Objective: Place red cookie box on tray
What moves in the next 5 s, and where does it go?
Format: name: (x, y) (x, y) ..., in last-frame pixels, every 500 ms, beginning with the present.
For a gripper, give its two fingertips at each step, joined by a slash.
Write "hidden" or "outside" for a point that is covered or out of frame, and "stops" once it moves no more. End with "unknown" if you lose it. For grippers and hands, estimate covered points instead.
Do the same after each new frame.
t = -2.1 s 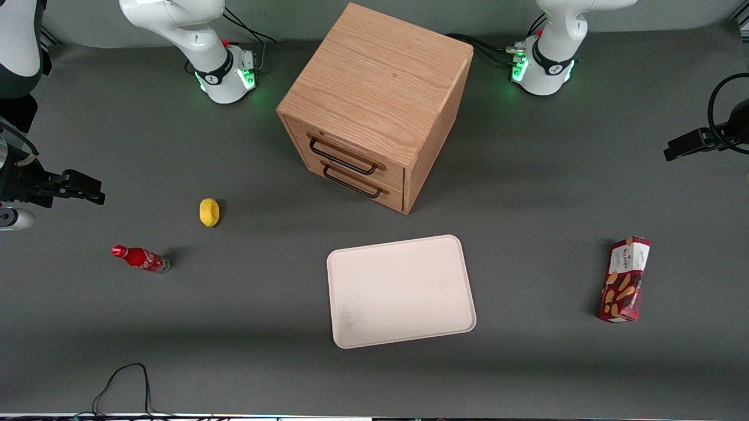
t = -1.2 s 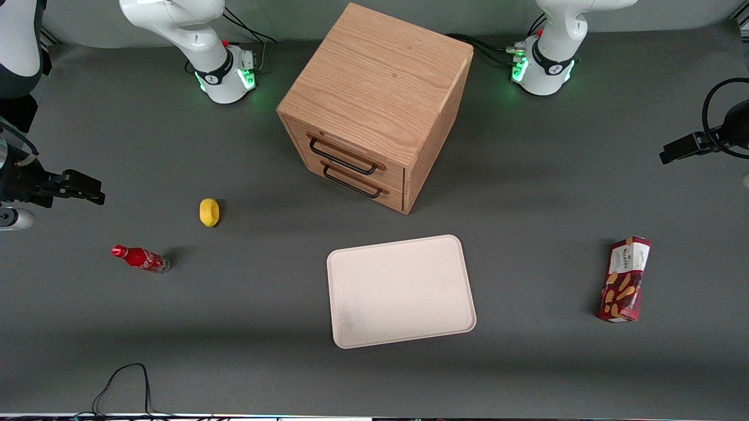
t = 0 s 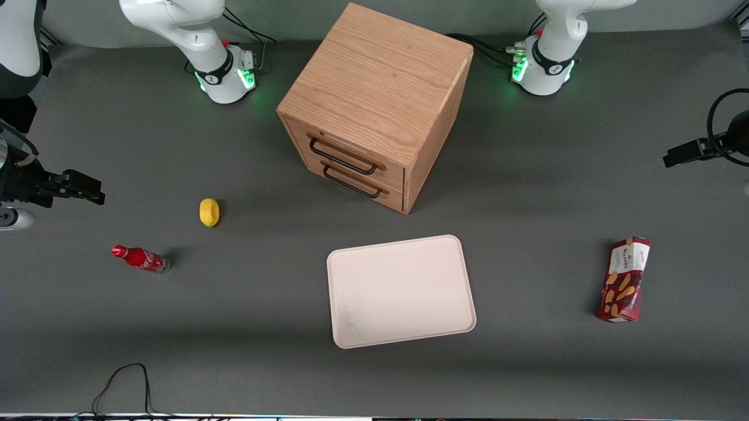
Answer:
gripper: (667, 163)/(714, 153) (701, 158)/outside (713, 158)/outside (682, 184)/(728, 190) (644, 206)/(682, 218) (637, 238)/(672, 254) (634, 263)/(668, 278) (631, 266)/(665, 282) (623, 271)/(655, 286) (620, 272)/(652, 288) (628, 278)/(638, 283)

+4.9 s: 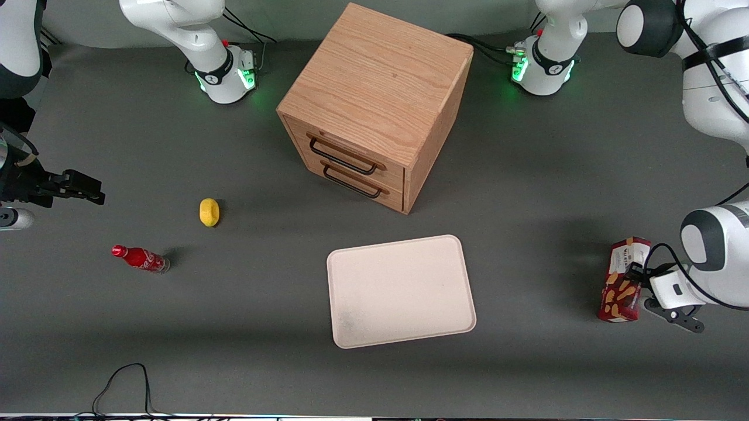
red cookie box: (625, 280) (626, 280) (639, 263) (665, 229) (647, 221) (593, 240) (543, 258) (502, 275) (465, 290) (455, 289) (454, 289)
gripper: (626, 276)/(641, 284) (632, 280)/(633, 280) (635, 269)/(636, 269) (675, 226)/(676, 227) (682, 207)/(683, 207) (622, 223)/(624, 223) (533, 263)/(534, 263) (495, 281)/(496, 281) (468, 289)/(469, 288) (456, 287)/(457, 287) (450, 289)/(465, 285)

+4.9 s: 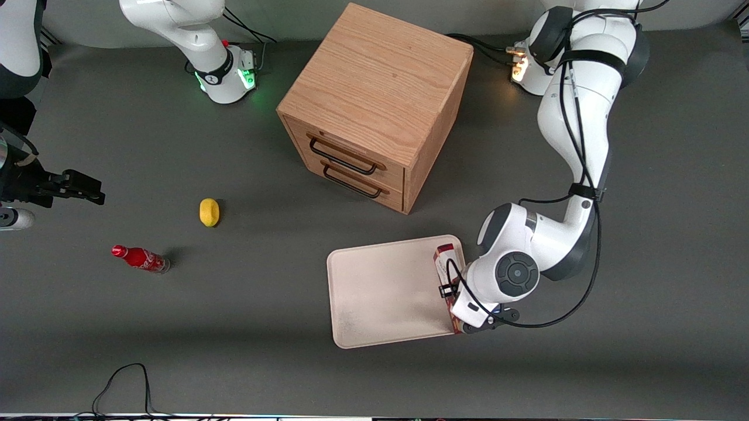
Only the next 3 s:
gripper: (452, 288)/(462, 286) (444, 291)/(477, 283) (504, 289)/(540, 280) (565, 257)/(604, 249) (611, 225)/(652, 217) (633, 203)/(676, 194) (634, 204)/(680, 195)

